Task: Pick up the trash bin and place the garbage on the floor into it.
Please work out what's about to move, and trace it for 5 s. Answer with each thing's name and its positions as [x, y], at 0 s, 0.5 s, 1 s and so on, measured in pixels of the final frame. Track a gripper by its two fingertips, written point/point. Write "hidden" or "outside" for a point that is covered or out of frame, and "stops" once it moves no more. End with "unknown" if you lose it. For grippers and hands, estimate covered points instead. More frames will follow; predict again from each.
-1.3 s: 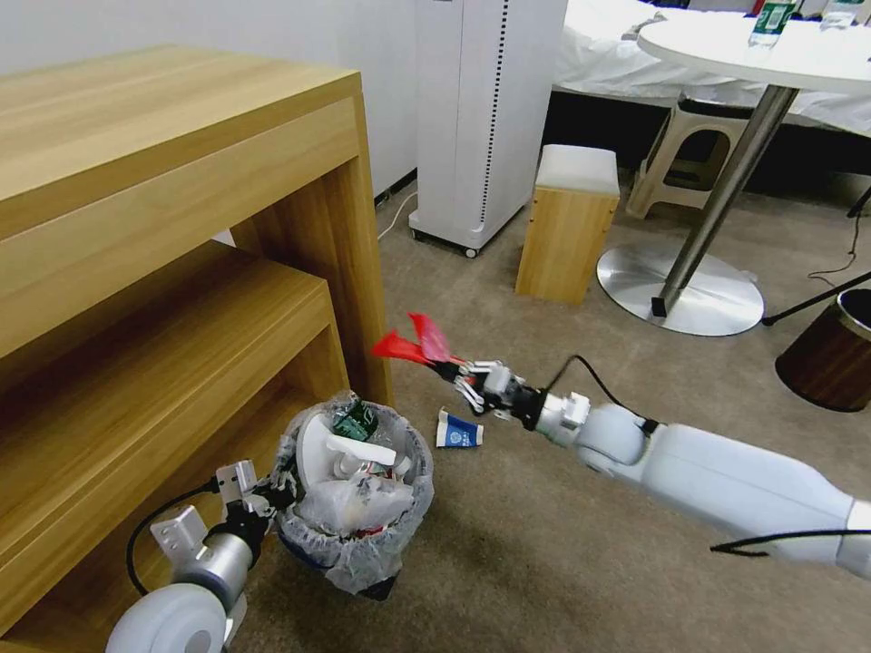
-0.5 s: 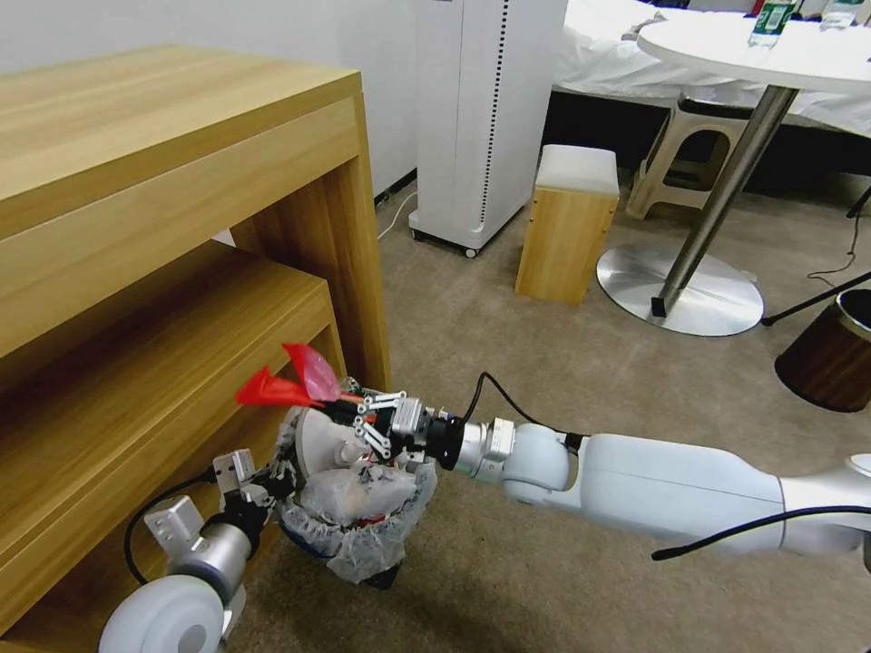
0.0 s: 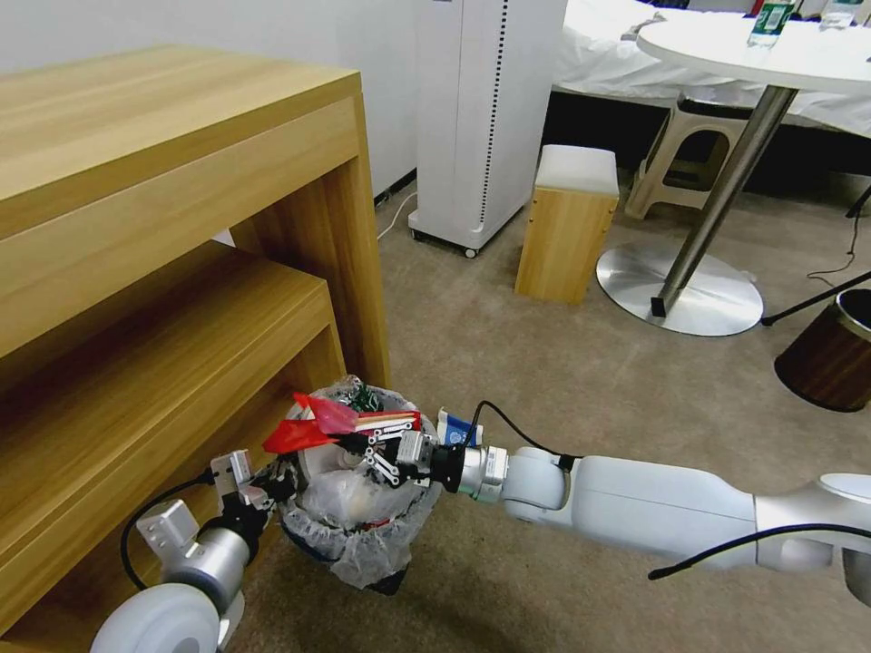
trash bin with plastic liner: [359, 486] [358, 489] [356, 491] [354, 497] [347, 502] [348, 510] [347, 520] [346, 531] [346, 536] stops
red plastic wrapper: [340, 426] [338, 432] [335, 438] [333, 448] [331, 448] [333, 456] [335, 467] [336, 478] [336, 485] stops
blue and white paper cup: [459, 430] [459, 430] [459, 430] [459, 430] [459, 430] [459, 430] [452, 430] [445, 431] [430, 432] [421, 434] [420, 448]
robot's left gripper: [299, 449]/[301, 448] [300, 451]/[302, 451] [299, 453]/[300, 453] [294, 460]/[295, 459] [288, 463]/[290, 462] [290, 469]/[291, 469] [289, 480]/[291, 480] [287, 487]/[288, 486] stops
robot's right gripper: [332, 441]/[332, 441] [341, 449]/[341, 450] [326, 446]/[322, 463] [323, 419]/[302, 483] [381, 316]/[340, 380] [529, 284]/[475, 314] [630, 288]/[569, 304] [652, 295]/[590, 307] [635, 291]/[575, 306] [626, 290]/[566, 306] [623, 291]/[563, 307]

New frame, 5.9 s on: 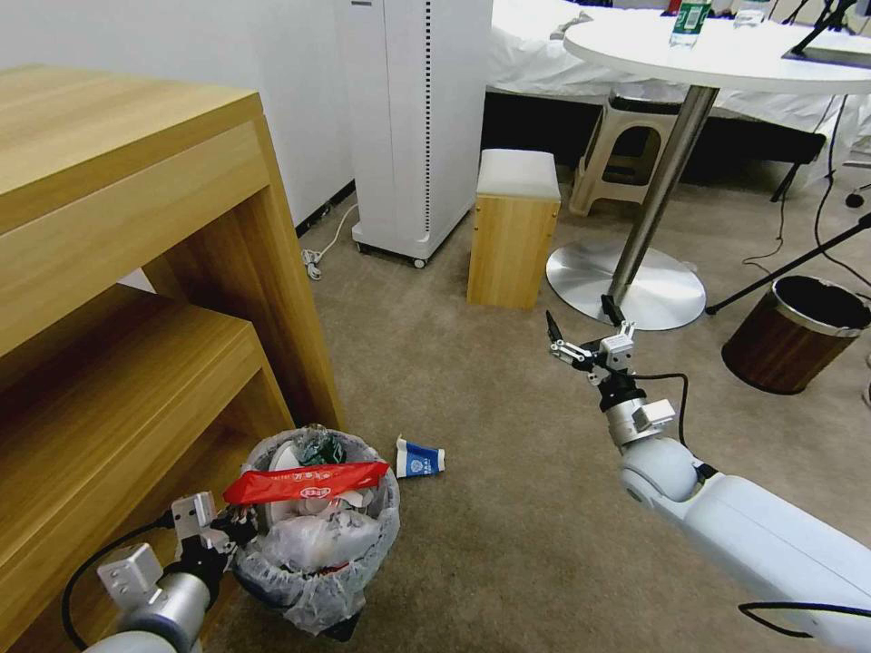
trash bin with plastic liner: [317, 532] [319, 532] [322, 532] [306, 531] [300, 531] [298, 532] [300, 534] [302, 535] [305, 536] stops
red plastic wrapper: [306, 483] [308, 483] [311, 481] [297, 482] [291, 483] [288, 483] [289, 485] [291, 486] [294, 487] stops
robot's left gripper: [258, 490]/[260, 489] [260, 491]/[262, 491] [271, 484]/[273, 484] [247, 493]/[248, 493] [235, 490]/[237, 490] [237, 490]/[239, 489] [240, 491]/[241, 491] stops
robot's right gripper: [606, 297]/[550, 314] [570, 311]/[518, 333] [523, 352]/[479, 388] [520, 352]/[477, 388] [529, 344]/[485, 377] [514, 355]/[473, 388] [514, 388]/[479, 418] [490, 401]/[458, 431] [462, 409]/[432, 441] [463, 413]/[434, 445] [453, 426]/[425, 459]

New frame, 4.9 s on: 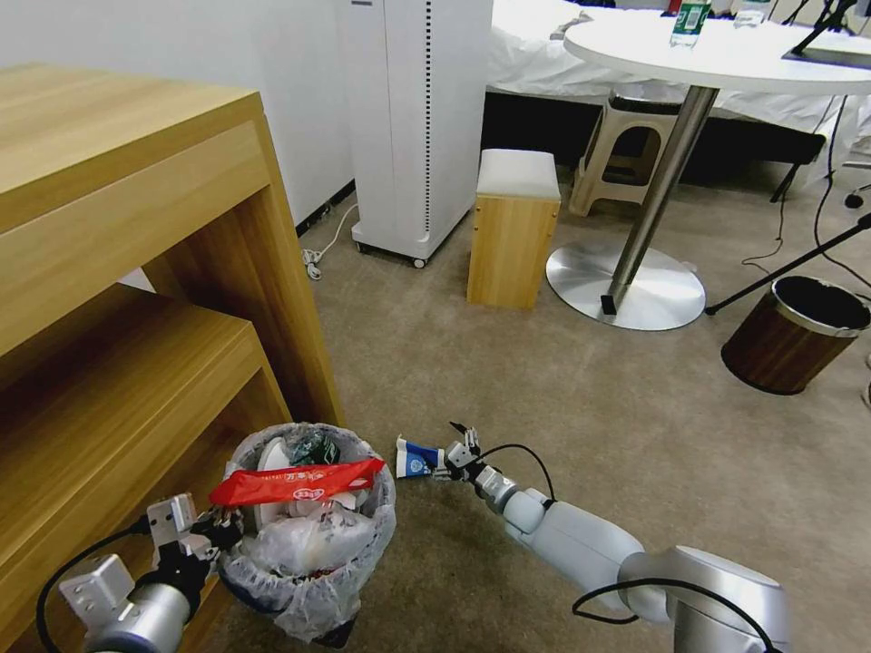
trash bin with plastic liner: [308, 532] [312, 531] [316, 529] [317, 528] [313, 530] [315, 528] [319, 523] [323, 520] stops
red plastic wrapper: [298, 483] [301, 482] [304, 480] [304, 478] [302, 481] [304, 481] [309, 475] [314, 470] stops
blue and white paper cup: [419, 460] [419, 459] [420, 456] [423, 448] [429, 434] [423, 399] [375, 368] [335, 399] [321, 452] [318, 484] [329, 487]
robot's left gripper: [244, 490]/[246, 489] [248, 489]/[250, 489] [251, 487]/[253, 486] [252, 486]/[254, 485] [249, 486]/[250, 485] [255, 493]/[256, 492] [258, 479]/[260, 478] [262, 474]/[263, 473] stops
robot's right gripper: [453, 422]/[424, 454] [453, 431]/[426, 465] [444, 440]/[426, 463] [440, 453]/[436, 458] [429, 445]/[429, 445] [455, 409]/[455, 409] [409, 375]/[409, 375] [377, 408]/[377, 408] [352, 460]/[352, 460] [362, 495]/[362, 495] [366, 473]/[362, 488]

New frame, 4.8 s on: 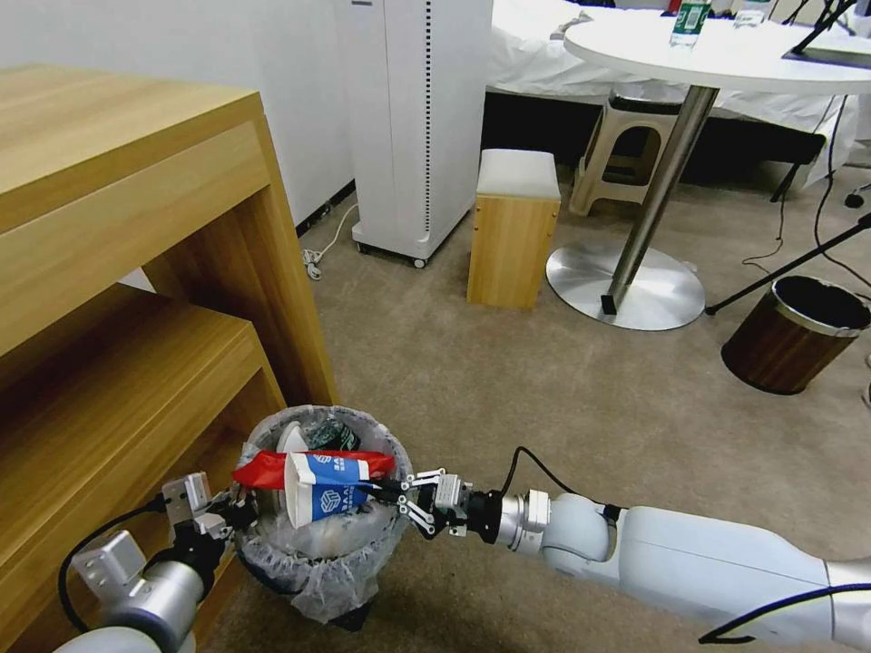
trash bin with plastic liner: [324, 516] [323, 516] [318, 522] [313, 528] [316, 544] [316, 541] [311, 543] [306, 544] stops
red plastic wrapper: [313, 469] [313, 468] [308, 477] [302, 486] [306, 503] [303, 504] [296, 508] [293, 503] [293, 501] stops
blue and white paper cup: [327, 487] [333, 487] [330, 494] [327, 501] [331, 518] stops
robot's left gripper: [262, 471]/[263, 470] [261, 471]/[263, 470] [257, 476]/[259, 476] [254, 489]/[256, 489] [257, 508]/[258, 507] [259, 511]/[261, 510] [251, 521]/[256, 519] [226, 520]/[264, 507] [196, 529]/[257, 509] [189, 517]/[252, 498] [171, 519]/[236, 500]
robot's right gripper: [364, 489]/[363, 489] [372, 461]/[358, 502] [387, 406]/[356, 477] [439, 322]/[395, 380] [466, 276]/[415, 326] [516, 248]/[461, 290] [523, 236]/[465, 277] [545, 238]/[484, 275] [544, 241]/[483, 277] [557, 237]/[495, 270] [553, 242]/[491, 275]

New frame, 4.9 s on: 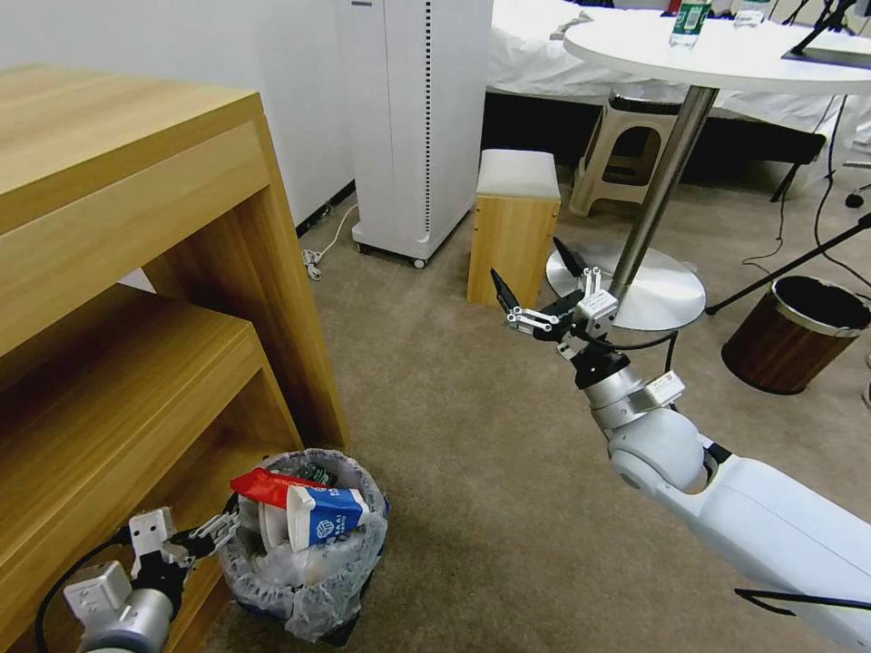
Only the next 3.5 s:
robot's left gripper: [175, 517]/[240, 499] [154, 525]/[221, 505] [129, 528]/[199, 507] [146, 531]/[214, 510] [175, 528]/[243, 509] [190, 513]/[260, 500] [192, 493]/[266, 486] [180, 488]/[259, 481]
robot's right gripper: [556, 242]/[494, 275] [542, 243]/[480, 276] [535, 240]/[474, 274] [531, 244]/[471, 278] [526, 248]/[466, 282] [529, 256]/[470, 289] [579, 265]/[517, 287] [678, 266]/[610, 269]

